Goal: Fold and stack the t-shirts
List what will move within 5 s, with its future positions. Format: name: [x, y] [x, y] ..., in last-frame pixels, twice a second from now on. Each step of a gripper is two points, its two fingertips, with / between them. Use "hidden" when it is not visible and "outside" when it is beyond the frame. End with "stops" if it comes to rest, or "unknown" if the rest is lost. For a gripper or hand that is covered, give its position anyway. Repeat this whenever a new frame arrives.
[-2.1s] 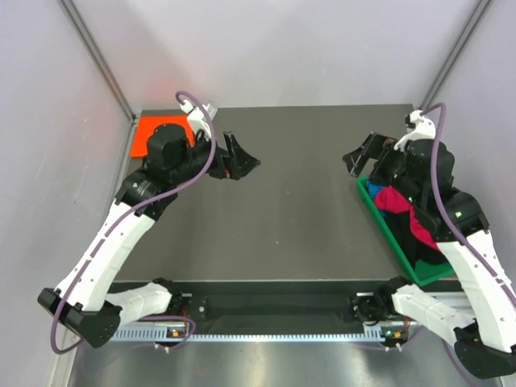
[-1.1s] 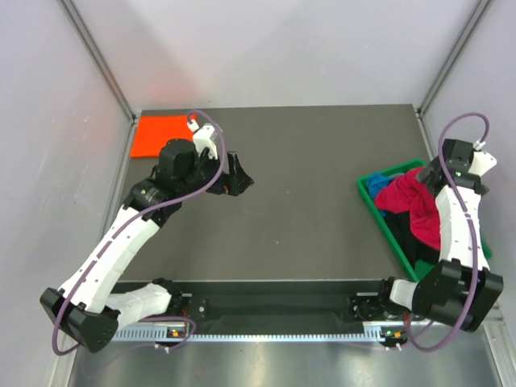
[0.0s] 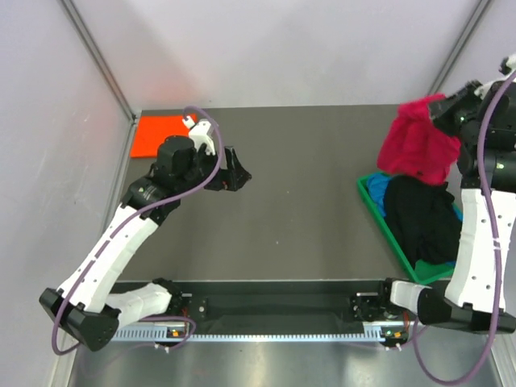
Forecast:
red t-shirt: [418, 142] [300, 184] [296, 204] stops
robot's left gripper: [227, 173]/[250, 175] [212, 175]/[237, 177] [224, 202]/[246, 199] [243, 205]/[260, 201] [251, 207]/[263, 204] [243, 208]/[255, 203] [243, 201]/[255, 196] [255, 175]/[264, 173] [267, 170]/[272, 171] [272, 177]/[277, 178] [271, 176]/[276, 177]
robot's right gripper: [433, 104]/[433, 104] [325, 156]/[326, 156] [322, 199]/[326, 201] [325, 185]/[340, 190] [284, 168]/[291, 167] [281, 176]/[287, 173] [282, 177]/[282, 177] [280, 174]/[280, 174] stops

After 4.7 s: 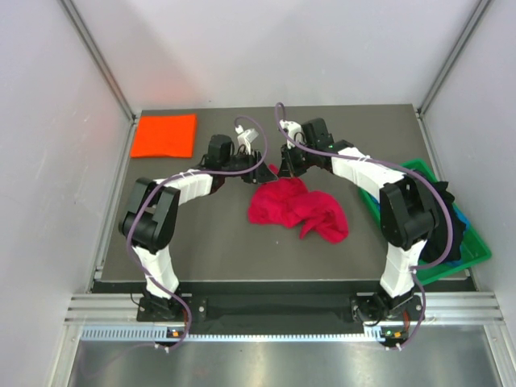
red t-shirt: [297, 206] [297, 206] [297, 206] [296, 203] [285, 196] [266, 190] [255, 191] [254, 193] [251, 192] [249, 191] [248, 197]
robot's left gripper: [273, 177]/[277, 178] [271, 175]/[276, 177] [278, 179]/[279, 179] [269, 175]/[269, 175] [244, 159]/[244, 159] [215, 140]/[215, 140] [206, 148]/[206, 148] [198, 148]/[198, 148] [199, 147]/[199, 147] [200, 146]/[200, 146] [190, 99]/[190, 99]
robot's right gripper: [278, 176]/[278, 176] [278, 176]/[278, 176] [278, 176]/[278, 176] [304, 164]/[315, 163] [321, 205]/[335, 206] [298, 222]/[312, 220] [308, 212]/[321, 211] [315, 201]/[326, 201] [312, 202]/[319, 201] [315, 208]/[318, 208] [329, 146]/[329, 146]

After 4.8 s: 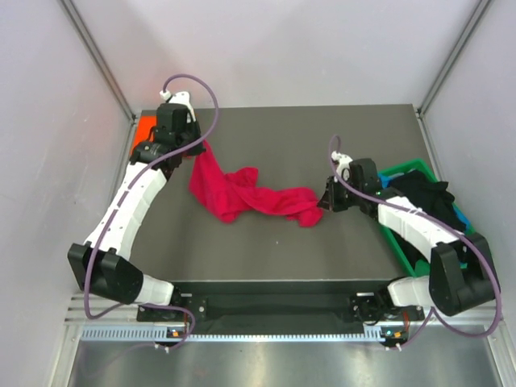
red t-shirt: [248, 190] [247, 205] [246, 219] [248, 226] [247, 219] [240, 217] stops
robot's left gripper: [200, 142]/[200, 142] [158, 58]/[158, 58] [101, 99]/[101, 99] [183, 146]/[183, 146] [164, 130]/[164, 130] [180, 126]/[180, 126] [182, 124]/[182, 124] [183, 127]/[183, 127] [184, 130]/[184, 130] stops
robot's right gripper: [319, 204]/[319, 204] [372, 79]/[372, 79] [385, 139]/[385, 139] [333, 186]/[339, 189] [316, 206]/[324, 205] [285, 240]/[291, 237] [287, 249]/[291, 246] [284, 253]/[289, 250] [288, 253]/[292, 251] [292, 255]/[295, 252] [293, 255]/[297, 253]

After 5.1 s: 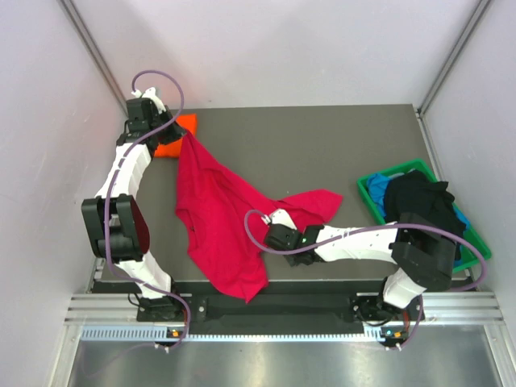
red t-shirt: [240, 218] [240, 196] [250, 175] [277, 170] [266, 197] [261, 151] [242, 123] [247, 155] [256, 190] [261, 205] [261, 200]
robot's left gripper: [184, 132]/[184, 132] [187, 132]/[187, 132] [170, 43]/[170, 43] [96, 96]/[96, 96] [147, 84]/[147, 84] [147, 60]/[147, 60] [88, 63]/[88, 63] [72, 61]/[72, 61] [176, 112]/[176, 112] [194, 118]/[194, 118] [186, 111]/[186, 111]
robot's right gripper: [293, 255]/[297, 253] [301, 245]/[301, 245] [334, 111]/[334, 111] [453, 149]/[453, 149] [389, 126]/[389, 126] [381, 74]/[381, 74] [431, 114]/[431, 114] [439, 131]/[439, 131] [351, 146]/[351, 146] [342, 130]/[342, 130] [345, 128]/[345, 128]

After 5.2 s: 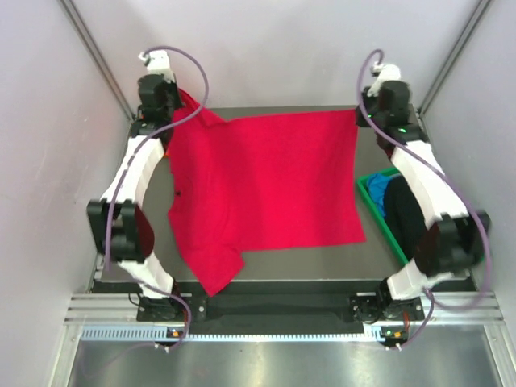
red t-shirt: [260, 188] [252, 136] [270, 185] [262, 206] [258, 213] [258, 209] [258, 212] [258, 216] [258, 218] stops
robot's left gripper: [172, 90]/[172, 90] [93, 66]/[93, 66] [79, 62]/[79, 62] [183, 121]/[183, 121] [197, 122]/[197, 122] [190, 131]/[190, 131] [189, 150]/[189, 150] [188, 168]/[188, 168] [180, 172]/[180, 172] [180, 198]/[180, 198] [181, 204]/[181, 204]
robot's right gripper: [357, 110]/[357, 110] [419, 123]/[419, 123] [464, 125]/[464, 125] [349, 151]/[349, 151] [327, 133]/[327, 133] [334, 131]/[334, 131] [340, 148]/[340, 148] [346, 152]/[346, 152] [347, 155]/[347, 155] [347, 164]/[347, 164] [348, 167]/[348, 167]

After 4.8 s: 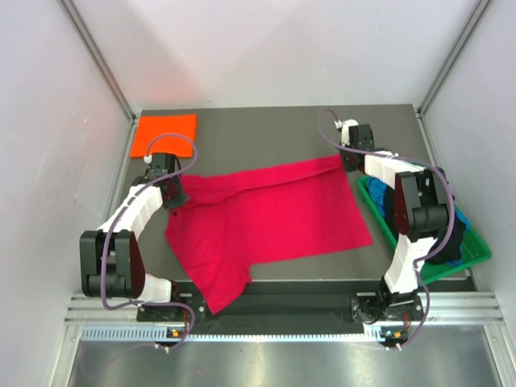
robot's left gripper: [181, 205]/[181, 205] [179, 197]/[179, 197] [178, 207]/[178, 207] [176, 206]/[176, 206] [180, 219]/[180, 219] [181, 220]/[181, 220] [171, 197]/[179, 193] [174, 196]/[179, 190] [177, 196]/[182, 191] [178, 199]/[183, 194] [178, 200]/[182, 196]
robot's right gripper: [348, 166]/[348, 166] [344, 167]/[344, 167] [347, 171]/[347, 171] [349, 173]/[349, 173] [346, 176]/[349, 175] [342, 173]/[344, 172] [341, 176]/[344, 176] [271, 191]/[279, 191] [221, 222]/[233, 214] [213, 223]/[225, 211] [208, 226]/[219, 212]

